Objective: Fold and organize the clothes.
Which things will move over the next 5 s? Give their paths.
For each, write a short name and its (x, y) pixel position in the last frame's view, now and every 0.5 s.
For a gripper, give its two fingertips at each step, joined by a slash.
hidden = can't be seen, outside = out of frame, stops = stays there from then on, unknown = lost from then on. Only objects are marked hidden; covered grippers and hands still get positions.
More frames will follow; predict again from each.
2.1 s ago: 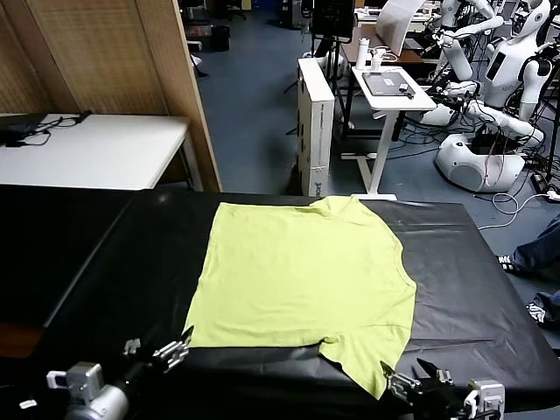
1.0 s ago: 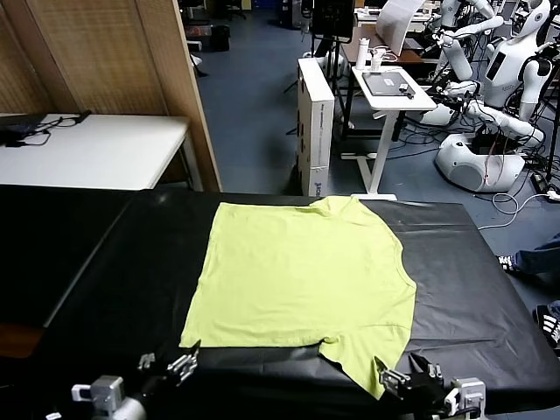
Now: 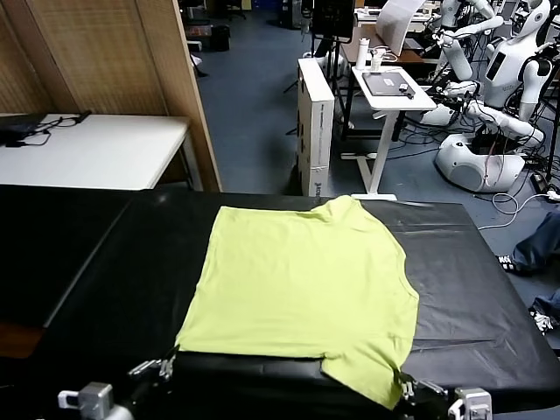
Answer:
lime green t-shirt: (307, 289) (307, 294) (306, 275) (303, 265) (303, 261) (303, 261) (303, 261) (303, 261) (303, 261) (303, 261) (298, 270)
robot's left gripper: (177, 349)/(181, 350) (180, 331)/(183, 331) (186, 293)/(189, 293) (192, 278)/(195, 278) (196, 273)/(199, 274) (200, 268)/(203, 268) (182, 274)/(213, 275) (183, 296)/(216, 297) (186, 298)/(218, 299) (200, 296)/(210, 296) (182, 306)/(185, 307)
robot's right gripper: (391, 376)/(388, 377) (385, 328)/(382, 328) (386, 297)/(382, 298) (378, 271)/(375, 271) (379, 264)/(376, 265) (384, 265)/(370, 267) (411, 283)/(377, 289) (423, 305)/(388, 311) (416, 308)/(390, 312) (402, 312)/(399, 312) (399, 333)/(396, 334)

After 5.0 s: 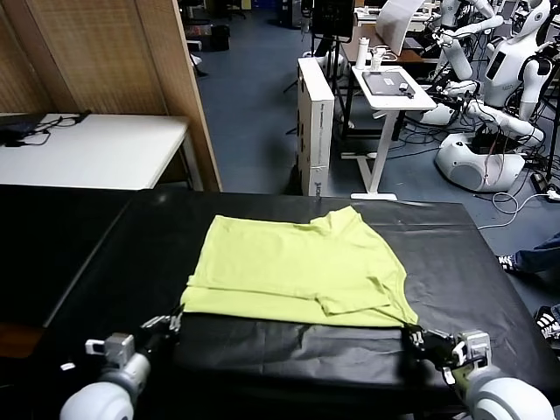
lime green t-shirt: (298, 270) (285, 285) (282, 288) stops
robot's left gripper: (182, 306)/(185, 307) (165, 323)/(169, 323) (151, 332)/(182, 336) (155, 278)/(188, 277) (166, 241)/(195, 241) (173, 224)/(200, 224) (179, 226)/(205, 225) (185, 227)/(212, 226) (190, 224)/(217, 223) (196, 225)/(220, 225) (208, 224)/(210, 224)
robot's right gripper: (399, 333)/(396, 334) (392, 342)/(385, 344) (402, 326)/(366, 338) (407, 260)/(374, 268) (390, 234)/(361, 237) (366, 221)/(339, 225) (364, 222)/(338, 226) (372, 226)/(346, 230) (366, 230)/(343, 235) (356, 233)/(344, 235) (349, 228)/(347, 229)

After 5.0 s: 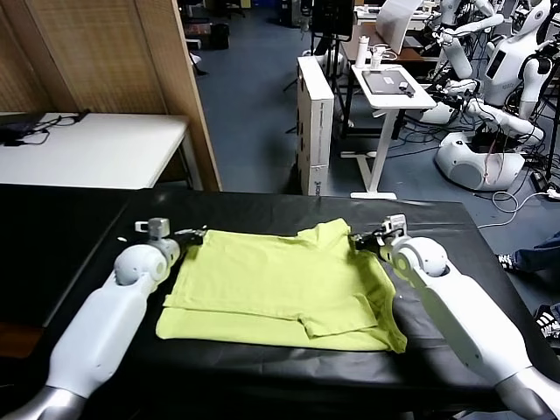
lime green t-shirt: (282, 289) (280, 290) (279, 294) (279, 306) stops
robot's left gripper: (208, 224)/(210, 224) (195, 222)/(198, 222) (185, 243)/(188, 243) (181, 277)/(184, 278) (180, 298)/(184, 299) (153, 292)/(185, 293) (166, 273)/(197, 271) (169, 275)/(199, 273) (182, 272)/(185, 272) (173, 269)/(183, 269) (157, 287)/(184, 285)
robot's right gripper: (349, 228)/(347, 229) (356, 222)/(353, 222) (371, 251)/(368, 252) (368, 293)/(365, 294) (366, 300)/(362, 302) (391, 269)/(360, 281) (391, 261)/(361, 265) (387, 266)/(359, 269) (375, 268)/(372, 268) (376, 261)/(362, 263) (397, 241)/(367, 248)

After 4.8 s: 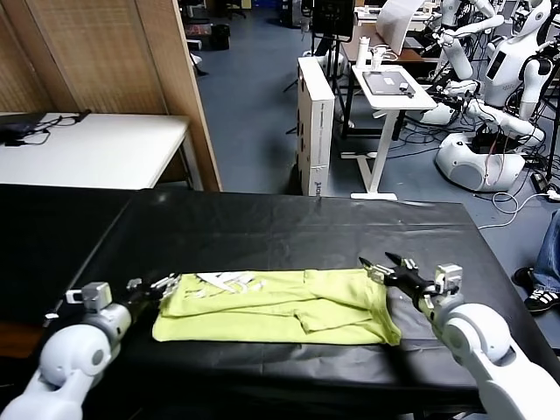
lime green t-shirt: (278, 307) (278, 307) (278, 307) (278, 307) (278, 307) (276, 307) (237, 309) (259, 308) (282, 307) (285, 307) (289, 308)
robot's left gripper: (157, 273)/(187, 271) (151, 290)/(176, 287) (153, 297)/(178, 293) (164, 304)/(189, 301) (173, 305)/(192, 301) (176, 304)/(179, 304) (137, 295)/(141, 294) (199, 282)/(203, 282) (273, 294)/(276, 294) (313, 288)/(317, 288) (325, 298)/(328, 298)
robot's right gripper: (387, 246)/(358, 252) (411, 250)/(379, 257) (414, 251)/(381, 259) (413, 248)/(380, 256) (410, 248)/(377, 257) (414, 247)/(380, 254) (422, 245)/(386, 250) (437, 250)/(399, 255) (435, 268)/(396, 273) (430, 272)/(391, 278) (424, 270)/(386, 277)

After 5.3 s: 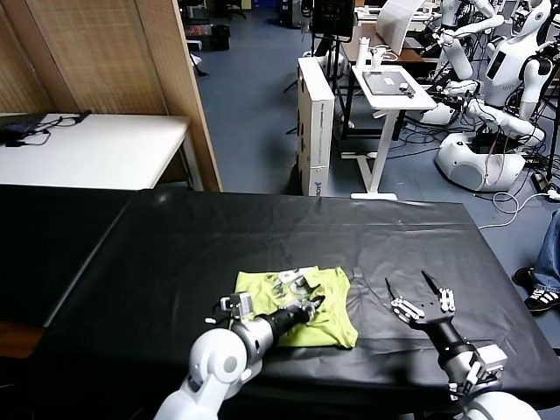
robot's left gripper: (326, 301)/(331, 301) (303, 293)/(331, 294) (240, 282)/(268, 281) (230, 288)/(257, 286) (231, 295)/(259, 292) (230, 299)/(258, 296) (229, 300)/(257, 298) (215, 293)/(244, 291) (220, 294)/(249, 288) (230, 298)/(258, 292) (235, 303)/(262, 297)
robot's right gripper: (416, 270)/(379, 278) (370, 281)/(339, 300) (323, 300)/(300, 333) (320, 303)/(307, 320) (337, 313)/(317, 339) (336, 326)/(320, 346) (338, 331)/(335, 334) (350, 314)/(324, 341) (361, 289)/(330, 309) (363, 281)/(332, 299) (364, 279)/(333, 298)

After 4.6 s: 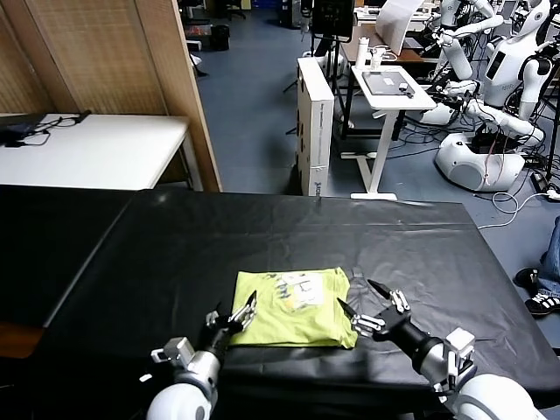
lime green t-shirt: (291, 308) (291, 308) (283, 307) (256, 297) (230, 287) (221, 284) (239, 293) (239, 293) (248, 293) (272, 293) (284, 293)
robot's left gripper: (232, 299)/(260, 293) (238, 304)/(261, 298) (242, 297)/(245, 295) (169, 277)/(172, 276) (129, 241)/(134, 241) (256, 271)/(259, 270) (245, 266)/(274, 266) (218, 264)/(249, 265) (215, 265)/(246, 265) (208, 263)/(238, 262) (194, 261)/(226, 259)
robot's right gripper: (364, 280)/(333, 299) (364, 279)/(333, 297) (368, 277)/(337, 295) (377, 278)/(345, 292) (377, 283)/(345, 297) (371, 290)/(339, 304) (351, 300)/(320, 307) (306, 298)/(276, 304) (290, 296)/(281, 298) (330, 294)/(328, 294) (357, 284)/(327, 294)

